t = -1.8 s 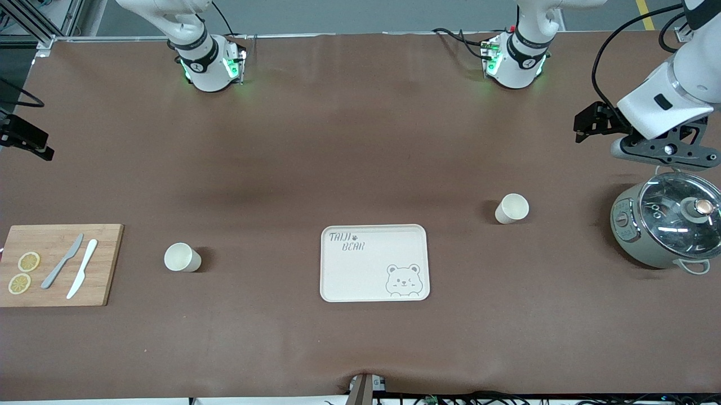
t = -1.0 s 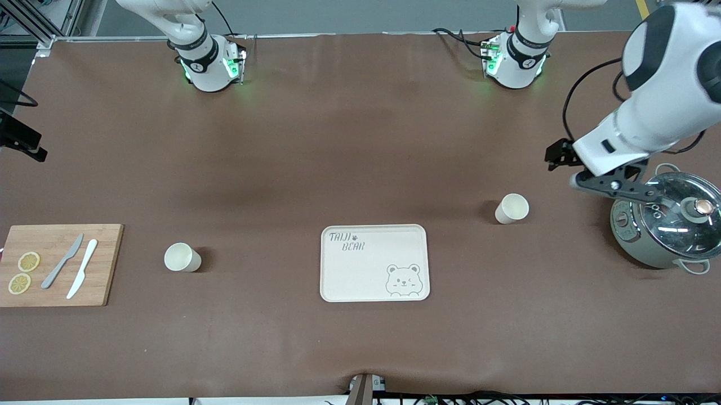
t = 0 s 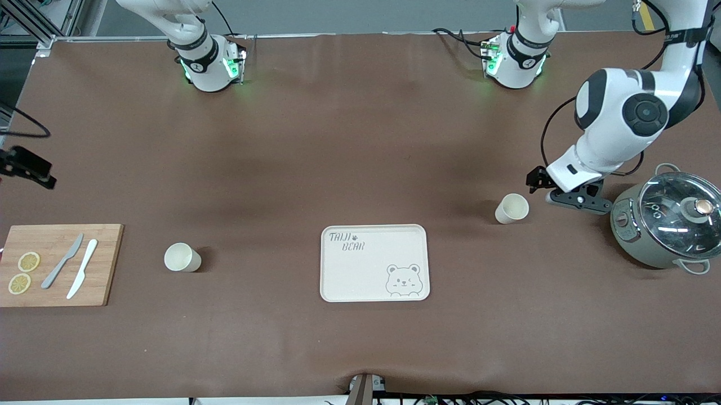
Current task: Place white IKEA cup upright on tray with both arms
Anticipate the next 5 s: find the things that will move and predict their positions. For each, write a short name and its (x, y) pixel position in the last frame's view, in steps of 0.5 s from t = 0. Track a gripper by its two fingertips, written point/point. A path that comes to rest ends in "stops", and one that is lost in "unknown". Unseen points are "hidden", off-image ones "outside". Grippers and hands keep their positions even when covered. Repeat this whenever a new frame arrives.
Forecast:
white cup: (511, 208) (511, 209) (511, 209) (510, 209) (509, 212) (508, 215) (455, 218) (431, 228) (408, 239) stops
robot's left gripper: (532, 191)/(567, 199) (521, 201)/(553, 208) (514, 206)/(545, 213) (515, 210)/(536, 216) (524, 215)/(525, 215) (518, 222)/(520, 222) (466, 223)/(467, 224) (420, 230)/(422, 230) (416, 241)/(418, 241) (417, 242)/(419, 242) (410, 247)/(428, 244)
robot's right gripper: (4, 187)/(55, 188) (80, 253)/(117, 251) (110, 271)/(144, 267) (123, 270)/(156, 264) (138, 263)/(169, 256) (147, 260)/(177, 253) (149, 262)/(179, 256) (153, 263)/(183, 256) (157, 263)/(187, 257) (166, 263)/(183, 259) (178, 262)/(179, 262)

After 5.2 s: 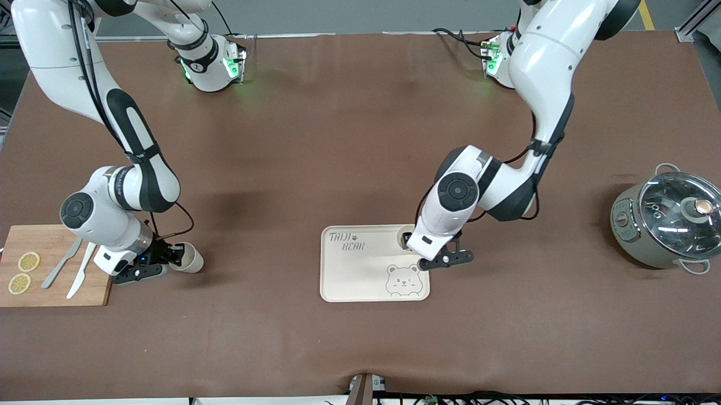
white cup: (186, 258) (205, 264) (263, 263) (309, 262) (333, 260) (342, 260) (344, 260) stops
robot's left gripper: (413, 247)/(440, 242) (447, 247)/(482, 241) (484, 256)/(520, 254) (530, 265)/(567, 268) (557, 230)/(601, 233) (596, 175)/(645, 177) (611, 142)/(663, 145) (615, 146)/(666, 151) (614, 151)/(665, 157) (617, 156)/(668, 161) (623, 161)/(676, 165)
robot's right gripper: (177, 264)/(178, 264) (196, 268)/(197, 268) (270, 262)/(270, 262) (302, 262)/(304, 263) (326, 260)/(327, 260) (334, 260)/(335, 261) (337, 261)/(338, 261) (337, 262)/(339, 262) (324, 265)/(342, 269) (270, 250)/(306, 258) (134, 143)/(178, 147)

